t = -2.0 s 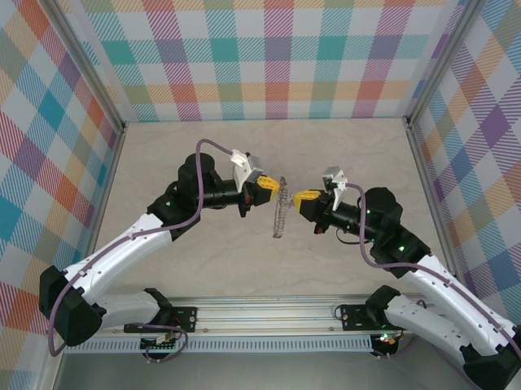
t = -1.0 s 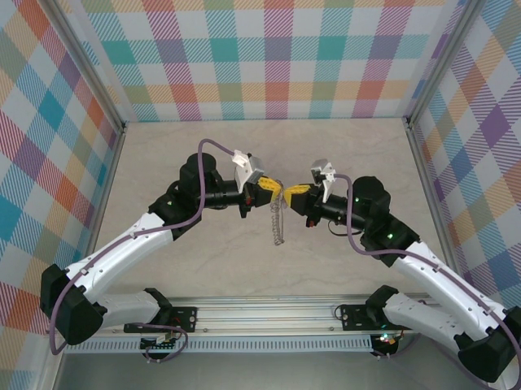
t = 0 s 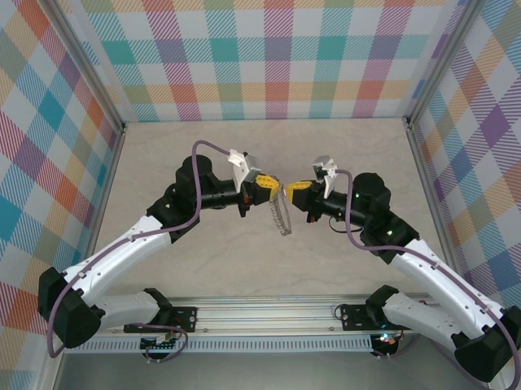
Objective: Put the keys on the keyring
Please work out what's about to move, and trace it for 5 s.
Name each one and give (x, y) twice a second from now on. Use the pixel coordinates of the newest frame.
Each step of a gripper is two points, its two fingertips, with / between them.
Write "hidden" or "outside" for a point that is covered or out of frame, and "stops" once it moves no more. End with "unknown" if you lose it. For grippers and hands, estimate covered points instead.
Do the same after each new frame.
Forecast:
large metal keyring with small rings: (280, 207) (281, 206) (273, 206) (272, 199) (271, 198) (272, 197) (275, 195) (277, 194) stops
key with lilac tag: (284, 197) (282, 195) (281, 196) (278, 188) (277, 188) (277, 187) (278, 185) (279, 184) stops
robot's left gripper: (278, 186)/(279, 186) (277, 182)/(277, 183) (277, 180)/(277, 180) (275, 174)/(275, 174) (272, 174)/(272, 174) (271, 171)/(271, 171) (274, 170)/(274, 170) stops
robot's right gripper: (287, 188)/(288, 187) (283, 190)/(284, 190) (280, 193)/(280, 193) (286, 199)/(290, 194) (300, 184)/(305, 180) (286, 173)/(291, 169) (283, 169)/(286, 166) (282, 171)/(283, 168) (281, 172)/(282, 170) stops

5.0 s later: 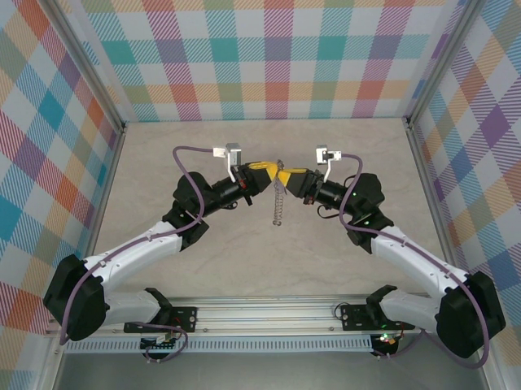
large metal keyring with small rings: (279, 193) (276, 193) (273, 193) (274, 200) (284, 210) (280, 213) (282, 210) (280, 211) (277, 211) (276, 209) (275, 208)
key with lilac tag: (282, 184) (281, 184) (278, 185) (280, 193) (291, 204) (286, 204) (286, 203) (286, 203) (284, 202) (284, 199) (284, 195)
robot's left gripper: (276, 166)/(276, 167) (276, 166)/(276, 166) (275, 166)/(275, 166) (253, 160)/(262, 168) (254, 164)/(263, 173) (270, 177)/(273, 182) (276, 183)/(278, 187) (281, 186)/(282, 189) (284, 185)/(284, 185) (274, 179)/(274, 179) (278, 181)/(278, 181)
robot's right gripper: (279, 174)/(280, 173) (279, 172)/(279, 172) (279, 172)/(279, 172) (282, 183)/(282, 183) (288, 191)/(289, 191) (285, 194)/(285, 194) (284, 192)/(284, 192) (284, 191)/(284, 191) (285, 190)/(286, 188) (305, 198)/(311, 194) (287, 199)/(294, 191)

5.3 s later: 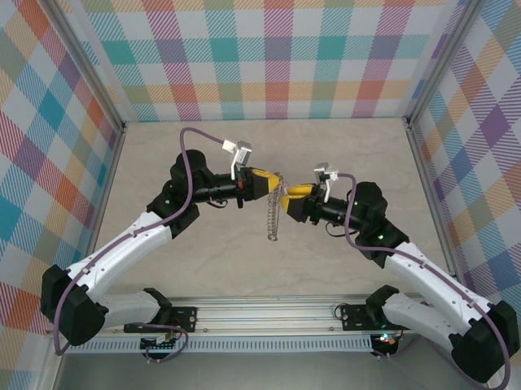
large metal keyring with small rings: (274, 206) (278, 202) (269, 200) (269, 200) (277, 200) (276, 196) (273, 194) (273, 192) (266, 194) (267, 193) (275, 193)
key with lilac tag: (284, 193) (282, 187) (277, 189) (275, 190) (279, 188) (279, 185) (274, 183) stops
robot's left gripper: (278, 181)/(278, 181) (278, 179)/(278, 179) (277, 176)/(277, 176) (276, 175)/(276, 175) (273, 171)/(273, 171) (270, 170)/(270, 170) stops
robot's right gripper: (281, 198)/(288, 191) (279, 192)/(281, 190) (279, 195)/(280, 195) (270, 199)/(270, 198) (295, 202)/(301, 195) (282, 181)/(288, 177) (277, 170)/(280, 169) (272, 170)/(276, 168) (273, 168)/(276, 166) (281, 166)/(283, 165) (276, 167)/(278, 166)

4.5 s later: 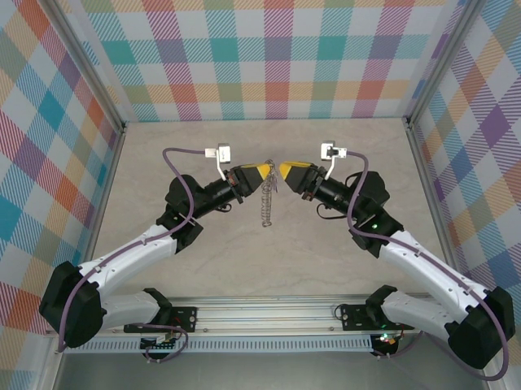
large metal keyring with small rings: (267, 193) (275, 193) (273, 193) (273, 197) (275, 199) (278, 197) (275, 201) (277, 200) (276, 201) (277, 200) (282, 200)
key with lilac tag: (274, 183) (275, 182) (277, 184) (278, 188) (281, 190) (286, 190) (282, 194) (284, 193) (285, 192) (286, 190) (287, 187)
robot's left gripper: (269, 167)/(269, 167) (269, 167)/(269, 167) (269, 167)/(269, 167) (269, 167)/(269, 167) (259, 158)/(265, 163) (269, 162)/(274, 166) (272, 171)/(276, 175) (272, 172)/(276, 175) (275, 171)/(278, 174) (278, 174)/(279, 176) (279, 174)/(279, 174)
robot's right gripper: (281, 166)/(284, 165) (276, 167)/(278, 166) (274, 169)/(275, 168) (274, 169)/(274, 169) (285, 174)/(285, 173) (284, 175)/(284, 174) (283, 178)/(283, 178) (283, 176)/(283, 176) (283, 175)/(283, 175) (282, 175)/(282, 174) (293, 174)/(297, 171)

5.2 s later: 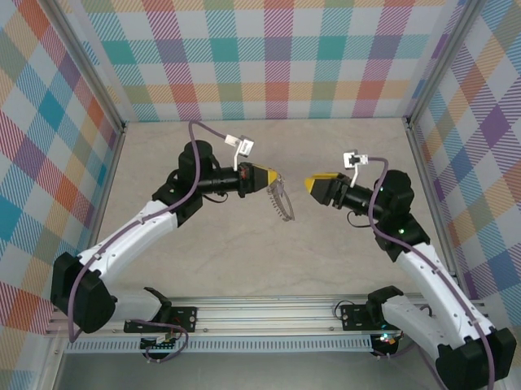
large metal keyring with small rings: (280, 197) (276, 200) (277, 196) (279, 199) (277, 197) (256, 198) (272, 197) (276, 192) (267, 195) (274, 198) (276, 196)
robot's right gripper: (306, 180)/(312, 177) (298, 196)/(308, 191) (283, 196)/(293, 190) (281, 191)/(284, 189) (279, 193)/(280, 192) (266, 195)/(267, 194) (270, 198)/(275, 193) (288, 192)/(296, 186) (284, 176)/(290, 172) (278, 172)/(282, 170) (278, 171)/(278, 170)

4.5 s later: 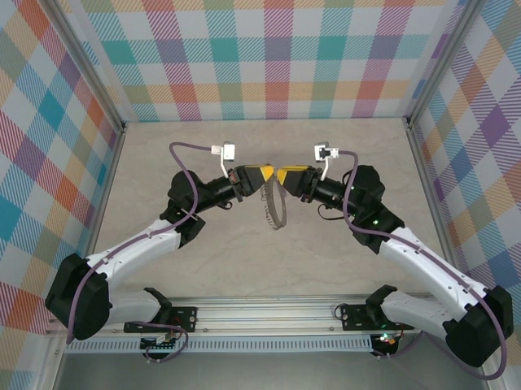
robot's left gripper: (273, 169)/(273, 169) (273, 169)/(273, 169) (273, 168)/(274, 170) (266, 159)/(270, 164) (271, 170)/(273, 173) (271, 174)/(273, 177) (274, 171)/(275, 173) (279, 173)/(279, 173) stops
robot's right gripper: (278, 172)/(282, 170) (277, 171)/(278, 170) (280, 170)/(280, 170) (282, 169)/(282, 169) (279, 173)/(280, 173) (280, 173)/(280, 173) (279, 173)/(279, 172) (281, 172)/(282, 171) (300, 187)/(305, 185) (295, 191)/(301, 185) (285, 190)/(293, 184)

